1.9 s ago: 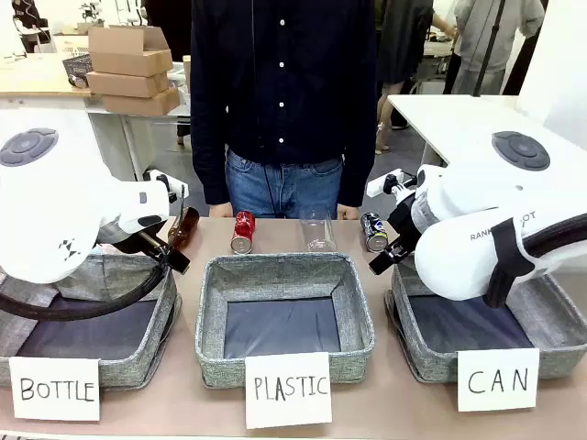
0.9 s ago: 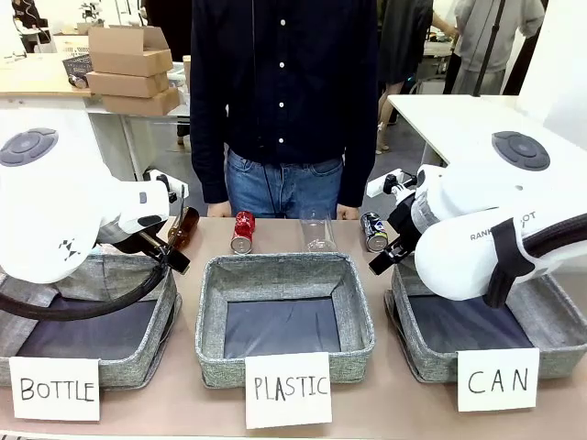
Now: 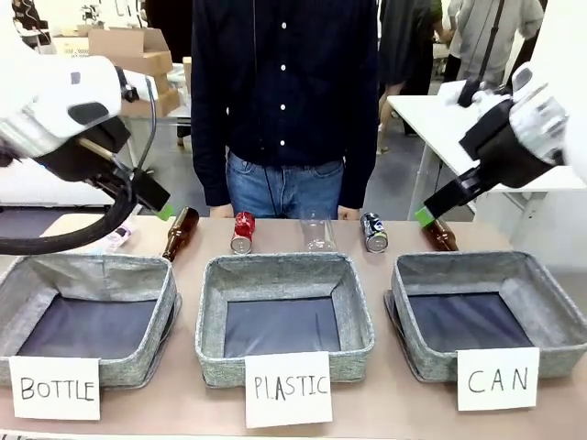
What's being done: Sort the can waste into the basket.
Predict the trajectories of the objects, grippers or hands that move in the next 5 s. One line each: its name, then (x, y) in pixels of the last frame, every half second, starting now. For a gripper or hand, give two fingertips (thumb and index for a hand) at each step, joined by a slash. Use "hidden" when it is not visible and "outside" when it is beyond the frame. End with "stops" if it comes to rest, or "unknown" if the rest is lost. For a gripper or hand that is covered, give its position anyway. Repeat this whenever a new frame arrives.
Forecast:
brown glass bottle: (181, 233) (181, 233) (181, 233) (186, 215) (214, 127) hidden (195, 78) (94, 270) (84, 329) (93, 332) (93, 332)
hand on the left: (231, 224)/(224, 233) (231, 224)/(224, 233) (242, 201)/(238, 213) (200, 201)/(171, 200) (235, 124)/(203, 104) outside (225, 79)/(176, 57) (115, 265)/(70, 263) (124, 298)/(81, 299) (223, 185)/(216, 192) (217, 205)/(210, 213)
hand on the right: (340, 222)/(349, 230) (340, 222)/(349, 230) (340, 222)/(349, 230) (339, 222)/(348, 230) (340, 222)/(348, 230) (340, 221)/(348, 230) (342, 221)/(350, 229) (344, 217)/(350, 223) (338, 215)/(344, 219) (331, 218)/(338, 224) (322, 217)/(329, 223)
robot's left gripper: (165, 215)/(123, 195) (82, 175)/(80, 194) (2, 123)/(34, 175) outside/(30, 176) stops
robot's right gripper: (455, 201)/(421, 218) (503, 197)/(497, 173) (541, 187)/(564, 134) (557, 187)/(585, 132) (554, 190)/(581, 136) (479, 179)/(452, 151) (461, 228)/(419, 225) (459, 227)/(417, 223) (426, 227)/(390, 227) (398, 235)/(365, 237) (386, 241)/(355, 241)

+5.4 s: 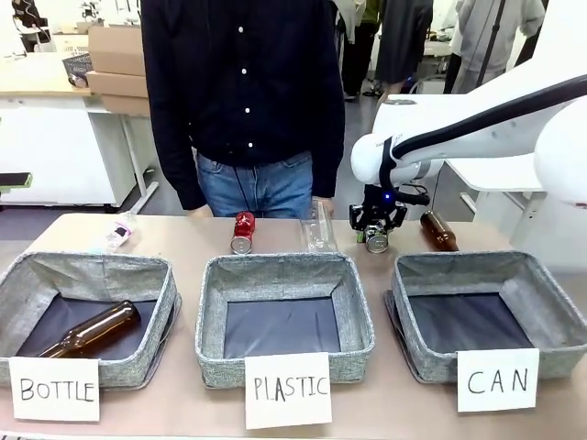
black Pepsi can: (374, 233) (379, 234) (395, 220) (427, 233) (462, 254) (497, 275) (496, 298) (487, 322) stops
large clear plastic bottle: (317, 235) (317, 235) (316, 235) (307, 176) (297, 102) (286, 28) (283, 151) (281, 323) stops
hand on the left: (212, 221)/(205, 230) (218, 221)/(211, 231) (227, 221)/(220, 231) (228, 221)/(221, 231) (227, 221)/(220, 231) (226, 222)/(219, 231) (220, 220)/(213, 229) (214, 218)/(206, 227) (213, 222)/(205, 231) (206, 221)/(200, 231) (214, 222)/(206, 231)
hand on the right: (315, 215)/(322, 222) (295, 191)/(301, 197) (294, 213)/(312, 216) (287, 163)/(308, 164) (278, 92)/(297, 90) (268, 22)/(286, 17) (274, 127)/(284, 134) (283, 276)/(283, 300) (305, 210)/(314, 214) (321, 217)/(328, 222) (312, 218)/(321, 223)
robot's right gripper: (374, 242)/(367, 242) (380, 243)/(367, 243) (388, 233)/(375, 234) (486, 230)/(470, 230) (516, 272)/(502, 272) (517, 267)/(488, 265) (515, 262)/(482, 256) (486, 236)/(467, 218) (473, 180)/(488, 139) stops

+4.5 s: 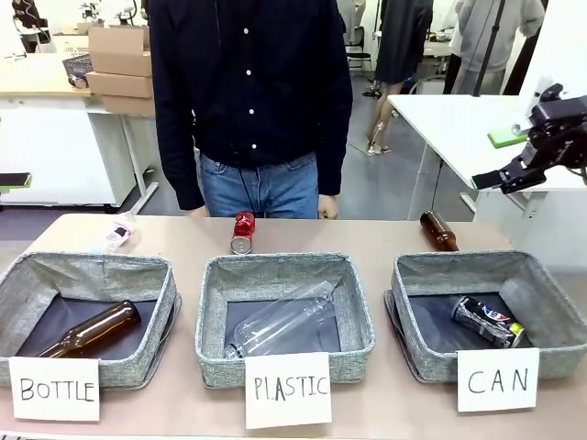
brown glass bottle: (440, 233) (440, 233) (440, 233) (440, 233) (426, 208) (353, 83) (304, 6) (296, 2) stops
hand on the left: (206, 221)/(200, 231) (214, 222)/(206, 231) (222, 222)/(215, 231) (231, 222)/(224, 231) stops
hand on the right: (321, 217)/(328, 222) (312, 218)/(321, 223) (370, 222)/(393, 224) (428, 225)/(466, 225) (412, 214)/(437, 211) (346, 82)/(358, 80) (302, 7)/(306, 1) (295, 10)/(299, 1) stops
robot's left gripper: outside/(28, 178) outside/(28, 178) (48, 142)/(52, 183) (157, 170)/(125, 190) (182, 164)/(149, 184) (241, 192)/(210, 205) (253, 217)/(223, 230) (253, 199)/(220, 213) (254, 240)/(223, 249) (256, 233)/(237, 239) (254, 233)/(240, 237)

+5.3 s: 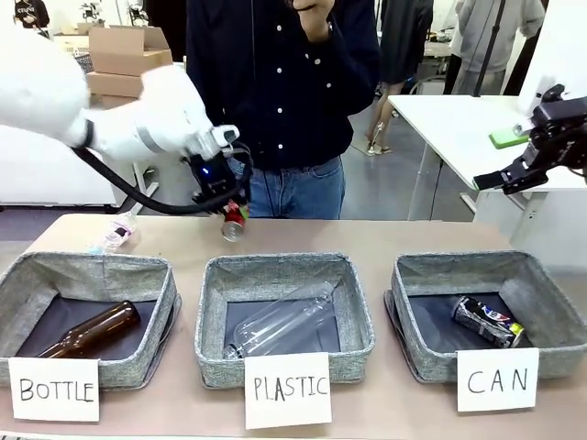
red soda can: (235, 219) (154, 229) (219, 263) (284, 297) (332, 306) (379, 315) (427, 325) (465, 332) stops
hand on the left: (231, 222)/(224, 231) (232, 223)/(225, 232) (230, 223)/(223, 232) (228, 223)/(221, 232) (229, 223)/(222, 232) (229, 223)/(222, 232) (230, 223)/(223, 232) (231, 222)/(223, 232) (238, 202)/(233, 213) (262, 126)/(266, 143) outside
robot's left gripper: (246, 220)/(232, 225) (167, 228)/(156, 235) (128, 298)/(122, 298) (270, 311)/(268, 298) (413, 285)/(414, 268) (456, 316)/(456, 285) (449, 318)/(449, 285) (406, 300)/(404, 267) (294, 250)/(277, 231) (126, 206)/(124, 212) (163, 222)/(151, 220)
robot's right gripper: (476, 184)/(492, 141) (476, 183)/(492, 141) (476, 184)/(492, 141) (574, 185)/outside outside outside outside outside (552, 203)/(575, 175) (418, 192)/(429, 152) (425, 203)/(438, 170)

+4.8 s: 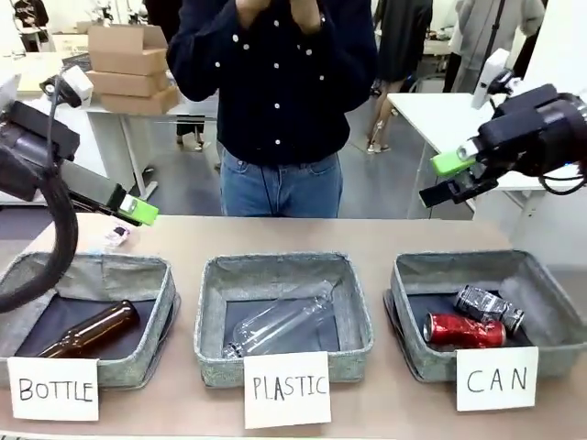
brown glass bottle: hidden hidden (70, 55) (69, 191) (68, 326) stops
small plastic bottle with blue cap: (115, 235) (115, 235) (115, 235) (115, 235) (115, 235) (115, 235) (115, 235) (113, 235) (188, 210) hidden hidden
hand on the left: outside outside (92, 48)/(55, 48) (156, 110)/(135, 114) (220, 173)/(215, 180) (208, 221)/(201, 230) (210, 220)/(202, 229) (154, 232)/(127, 230) (204, 212)/(172, 218) outside outside
hand on the right: outside (310, 161)/(317, 175) (341, 216)/(348, 222) (329, 217)/(336, 223) (316, 218)/(325, 225) (311, 217)/(319, 224) (317, 217)/(326, 224) (328, 219)/(337, 226) (336, 220)/(343, 227) stops

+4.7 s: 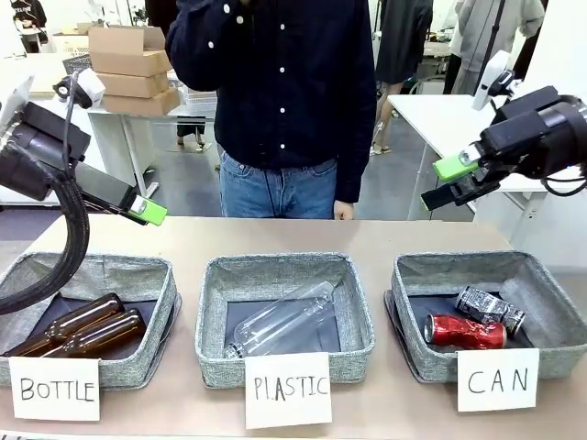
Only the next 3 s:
hand on the left: outside outside outside (253, 298)/(224, 318) (236, 269)/(215, 285) (219, 240)/(206, 252) (208, 223)/(201, 232)
hand on the right: (337, 219)/(344, 226) (337, 218)/(344, 225) (338, 217)/(345, 223) (337, 216)/(344, 222) (331, 217)/(338, 223) (325, 217)/(333, 223) (322, 217)/(329, 224)

